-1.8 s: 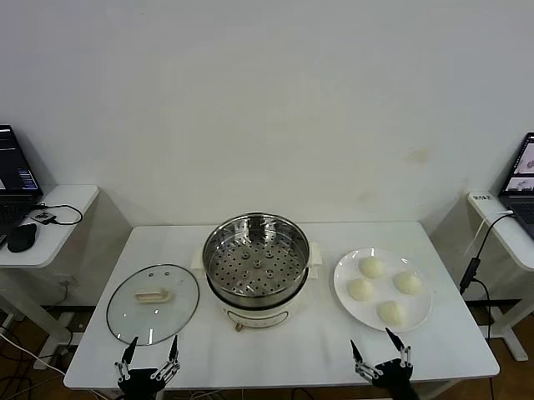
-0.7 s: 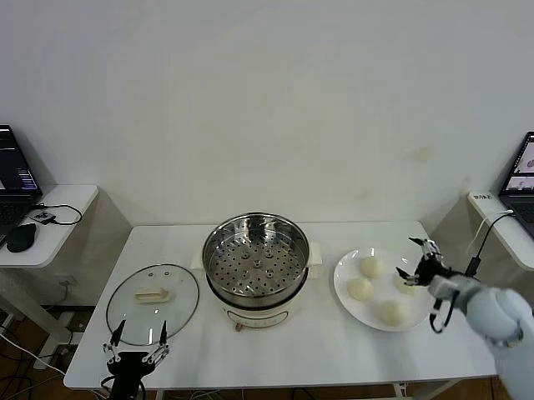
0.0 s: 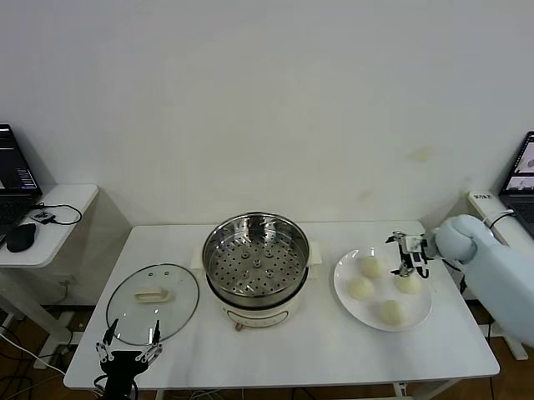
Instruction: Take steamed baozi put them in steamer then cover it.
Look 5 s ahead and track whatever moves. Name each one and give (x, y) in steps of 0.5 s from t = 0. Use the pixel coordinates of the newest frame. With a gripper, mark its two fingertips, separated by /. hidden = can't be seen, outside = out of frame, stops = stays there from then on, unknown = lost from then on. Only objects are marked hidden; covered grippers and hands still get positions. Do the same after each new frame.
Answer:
white baozi: (371, 267) (371, 267) (371, 267) (371, 267) (359, 245) (347, 223) (329, 208) (286, 221) (252, 232) (254, 238) (255, 238)
robot's left gripper: (117, 321)/(158, 322) (112, 318)/(153, 319) (110, 318)/(151, 319) (110, 318)/(151, 319) (110, 317)/(151, 318) (110, 317)/(151, 318) (108, 318)/(149, 318) (103, 316)/(145, 315) stops
robot's right gripper: (386, 246)/(391, 274) (378, 252)/(385, 278) (372, 255)/(378, 279) (374, 257)/(378, 276) (374, 256)/(378, 272) (365, 224)/(369, 241) (311, 189)/(317, 208) (257, 206)/(269, 222) (245, 226)/(261, 238) (249, 231)/(265, 241) (246, 221)/(271, 237)

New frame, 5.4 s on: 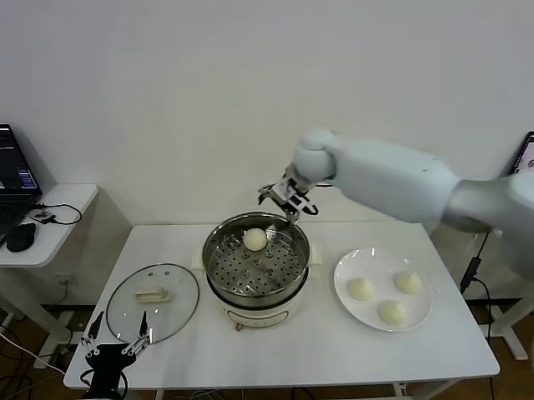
white baozi: (360, 289) (360, 289) (360, 289) (360, 289) (360, 284) (360, 272) (360, 260) (318, 243) (264, 241) (230, 250) (227, 257)
robot's left gripper: (102, 313)/(144, 313) (102, 310)/(143, 310) (99, 314)/(140, 313) (94, 316)/(135, 316) (93, 316)/(134, 316) (92, 317)/(133, 316) (93, 314)/(135, 313) (93, 310)/(135, 309) (89, 308)/(131, 307) stops
robot's right gripper: (272, 201)/(291, 226) (344, 226)/(355, 257) (365, 258)/(373, 288) (365, 271)/(371, 299) (360, 278)/(364, 301) (362, 279)/(365, 294) (360, 249)/(362, 266) (314, 209)/(316, 227) (255, 226)/(256, 245) (230, 243)/(230, 261) (229, 247)/(229, 268)

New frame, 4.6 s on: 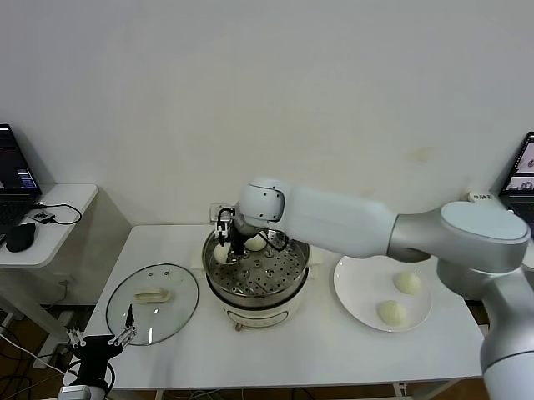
white baozi: (392, 312) (392, 312) (392, 312) (392, 312) (392, 312) (392, 312) (392, 312) (392, 312) (393, 307) (379, 265) (324, 229)
robot's right gripper: (228, 245)/(228, 263) (230, 246)/(230, 269) (252, 230)/(256, 260) (335, 240)/(345, 272) (386, 281)/(396, 313) (400, 294)/(409, 325) (397, 302)/(403, 328) (393, 303)/(397, 324) (395, 300)/(399, 317) (386, 254)/(388, 272) (324, 207)/(327, 225)

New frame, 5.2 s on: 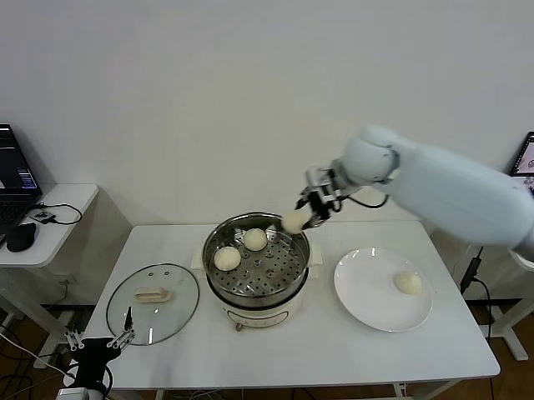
white baozi: (295, 222) (262, 256) (250, 271) (252, 274) (254, 278) stops
robot's right gripper: (292, 214)/(298, 232) (251, 252)/(263, 267) (247, 267)/(263, 279) (242, 267)/(267, 283) (257, 243)/(282, 266) (338, 233)/(351, 264) (393, 257)/(402, 287) (406, 267)/(414, 295) (409, 270)/(415, 296) (408, 272)/(413, 293) (410, 272)/(414, 289)

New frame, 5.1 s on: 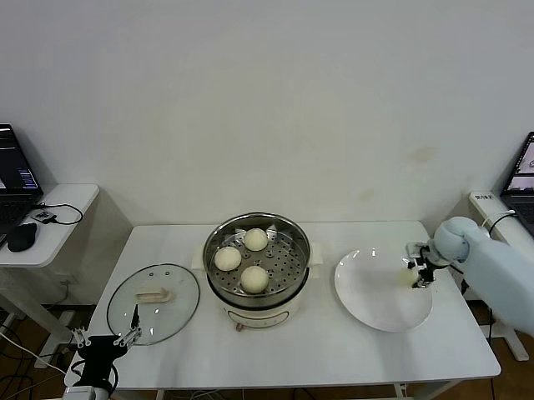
white baozi: (409, 277) (390, 248) (326, 221) (307, 233) (288, 245) (281, 252) stops
robot's left gripper: (94, 306)/(136, 306) (94, 301)/(136, 301) (97, 299)/(140, 299) (96, 298)/(138, 297) (94, 297)/(136, 295) (94, 297)/(137, 296) (95, 297)/(138, 296) (91, 298)/(133, 296) (92, 294)/(133, 298) (119, 288)/(143, 305) (136, 284)/(147, 304)
robot's right gripper: (410, 270)/(414, 287) (391, 237)/(394, 256) (327, 213)/(329, 234) (288, 232)/(289, 252) (286, 240)/(286, 260) (285, 243)/(285, 264) (286, 228)/(284, 258) (294, 206)/(280, 236) (342, 194)/(312, 213) (452, 233)/(411, 236) (494, 272)/(449, 268)

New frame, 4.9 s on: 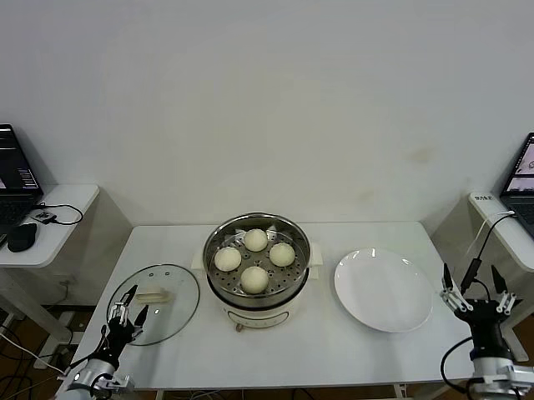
glass lid with cream handle: (153, 304) (153, 304) (153, 304) (153, 304) (147, 300) (133, 289) (136, 276) (164, 259) (191, 250) (216, 251) (240, 253)
robot's left gripper: (135, 286)/(147, 306) (141, 276)/(150, 295) (140, 268)/(148, 288) (143, 266)/(150, 284) (148, 275)/(150, 280) (138, 271)/(139, 273) (111, 240)/(112, 242) (139, 217)/(141, 220) (192, 217)/(193, 219) (230, 214)/(231, 216) (247, 217)/(247, 220)
robot's right gripper: (490, 266)/(446, 263) (502, 286)/(456, 281) (502, 293)/(456, 288) (498, 293)/(453, 289) (497, 288)/(451, 285) (489, 283)/(443, 282) (479, 282)/(435, 282) (458, 289)/(416, 291) (436, 295)/(396, 297) (423, 299)/(385, 301) (415, 299)/(378, 302)

